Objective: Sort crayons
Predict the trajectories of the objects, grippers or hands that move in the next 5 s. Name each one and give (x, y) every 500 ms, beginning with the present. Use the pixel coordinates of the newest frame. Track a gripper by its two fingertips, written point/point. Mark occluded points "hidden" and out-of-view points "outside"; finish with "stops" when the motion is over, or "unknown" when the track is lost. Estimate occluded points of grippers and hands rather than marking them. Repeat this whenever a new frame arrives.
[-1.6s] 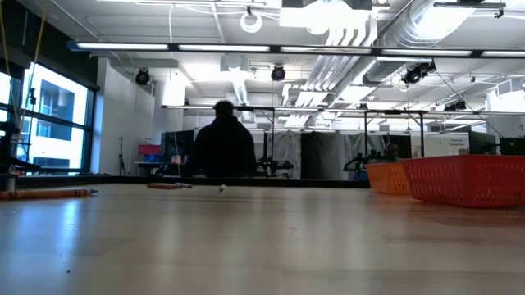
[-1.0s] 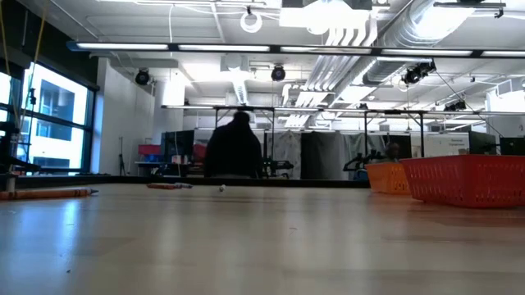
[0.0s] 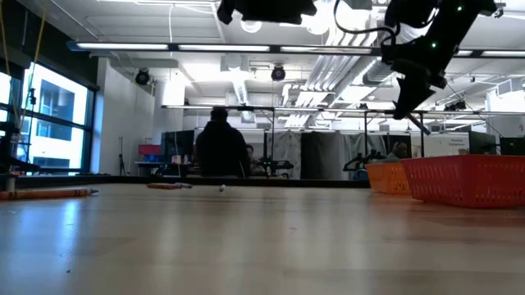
blue-gray crayon: (412, 118) (406, 137) (402, 148) hidden hidden hidden hidden hidden hidden hidden hidden
gray crayon: (222, 188) (222, 188) (222, 188) (222, 188) (222, 188) (222, 188) (222, 188) (224, 188) (261, 113) (305, 14) (323, 3)
robot's left gripper: (303, 21)/(314, 15) (300, 38)/(310, 34) (297, 35)/(307, 33) (296, 34)/(307, 32) (246, 102)/(254, 103) (220, 168)/(229, 170) (221, 189)/(231, 190) (223, 196)/(224, 196) (257, 133)/(257, 133) (310, 5)/(310, 5) outside
robot's right gripper: (396, 118)/(396, 118) (387, 131)/(387, 131) (391, 156)/(391, 156) (394, 160)/(396, 160) (376, 111)/(380, 112) (382, 62)/(384, 68) (384, 57)/(385, 64) (387, 53)/(387, 61) (390, 72)/(392, 75) (345, 29)/(344, 39) outside/(340, 2)

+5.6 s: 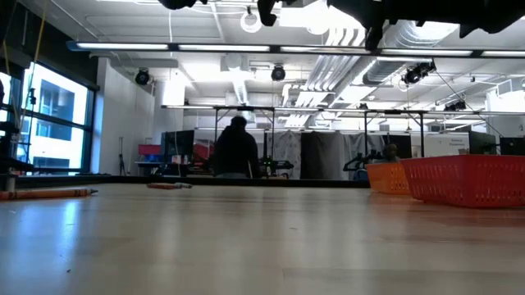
gray crayon: hidden hidden (337, 10) (369, 72) hidden hidden hidden hidden hidden hidden hidden
dark gray crayon: (64, 192) (64, 192) (64, 192) (64, 192) (64, 192) (64, 192) (64, 192) (64, 192) (64, 192) (82, 191) (83, 191)
robot's left gripper: outside outside outside (324, 19)/(333, 10) (328, 16)/(337, 6) (330, 13)/(339, 2) (172, 112)/(179, 112) (70, 130)/(76, 134) (22, 175)/(26, 181) outside/(2, 210) outside
robot's right gripper: outside outside outside (370, 94)/(370, 94) (401, 154)/(401, 154) (405, 170)/(409, 169) (364, 115)/(368, 117) (351, 93)/(353, 98) (351, 87)/(352, 93) (347, 82)/(349, 89) (345, 80)/(347, 88)

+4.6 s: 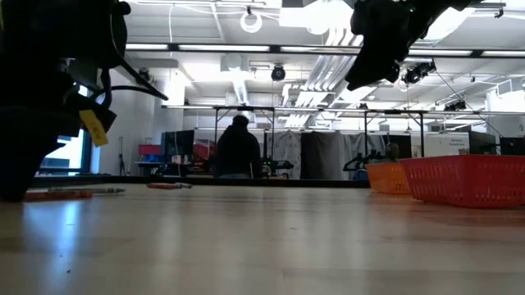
orange crayon: (41, 196) (53, 188) (203, 66) hidden hidden hidden hidden hidden hidden hidden (354, 41)
robot's left gripper: outside outside (203, 82)/(203, 82) (269, 24)/(269, 24) (304, 9)/(304, 9) (313, 1)/(313, 1) outside (314, 7)/(314, 7) (315, 4)/(315, 4) (312, 6)/outside (310, 10)/outside
robot's right gripper: (346, 81)/(348, 89) (345, 80)/(347, 88) (365, 86)/(367, 91) (362, 64)/(360, 77) outside/(336, 6) outside outside outside outside outside (337, 51)/(337, 51)

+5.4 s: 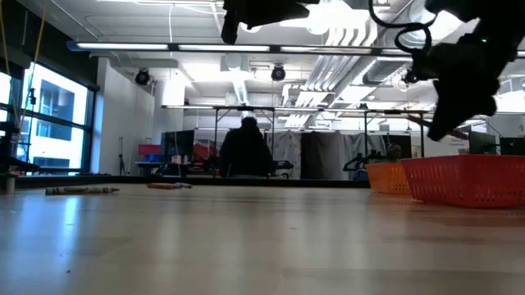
orange crayon: (438, 128) (468, 137) hidden hidden hidden hidden hidden hidden hidden hidden hidden
dark gray crayon: (82, 191) (82, 191) (82, 191) (82, 191) (82, 191) (82, 191) (82, 191) (86, 192) (87, 192) (97, 187) (164, 152)
robot's left gripper: (310, 12)/(318, 1) (310, 13)/(318, 2) (309, 18)/(316, 7) (196, 136)/(201, 137) (78, 155)/(81, 162) (74, 176)/(76, 182) (81, 180)/(81, 185) (94, 194)/(95, 196) (88, 200)/(88, 200) (95, 194)/(95, 194) (183, 157)/(183, 157)
robot's right gripper: (429, 139)/(429, 139) (466, 150)/(466, 150) (471, 152)/(475, 156) (407, 58)/(408, 68) (395, 44)/(395, 53) (395, 46)/(396, 55) (395, 46)/(396, 55) (397, 47)/(397, 56) (398, 48)/(398, 57) (399, 50)/(399, 58) (404, 55)/(404, 63)

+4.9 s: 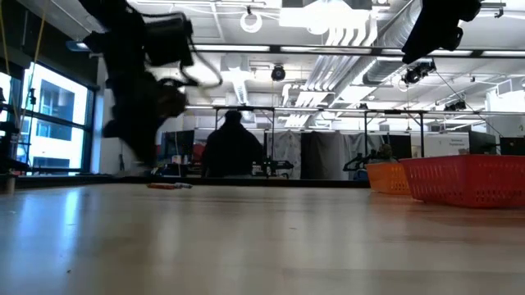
dark gray crayon: (143, 170) (251, 84) (305, 79) (343, 80) (353, 69) (356, 57) (362, 38) (369, 19) (378, 28) (386, 37) (398, 97)
robot's left gripper: (147, 170)/(147, 170) (270, 69)/(270, 69) (300, 78)/(300, 78) (351, 73)/(351, 73) (357, 64)/(357, 64) (356, 53)/(356, 53) (366, 31)/(366, 31) (372, 21)/(372, 21) (371, 21)/(374, 18) (369, 32)/(376, 23) (372, 29)/(380, 19)
robot's right gripper: (404, 55)/(404, 63) (395, 58)/(397, 64) (384, 68)/(388, 69) (395, 79)/(398, 80) (366, 45)/(368, 48) (379, 64)/(384, 69) (364, 54)/(368, 61) (360, 45)/(361, 48) (359, 42)/(359, 43) (378, 52)/(378, 52) (399, 113)/(399, 113)

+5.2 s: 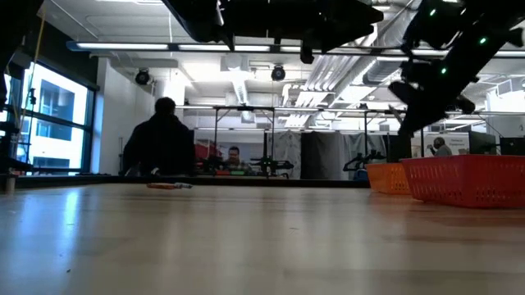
robot's left gripper: (373, 28)/(382, 17) (381, 22)/(389, 10) (382, 22)/(391, 10) (335, 87)/(343, 85) (201, 140)/(207, 145) (195, 155)/(204, 156) (182, 173)/(193, 172) (188, 173)/(199, 171) (179, 174)/(189, 173) (175, 188)/(185, 188) (171, 194)/(173, 194)
robot's right gripper: (401, 133)/(401, 133) (392, 164)/(392, 164) (390, 169)/(395, 168) (372, 114)/(378, 116) (371, 64)/(374, 69) (371, 74)/(374, 78) (376, 90)/(379, 91) (383, 97)/(386, 97) (386, 100)/(389, 100) stops

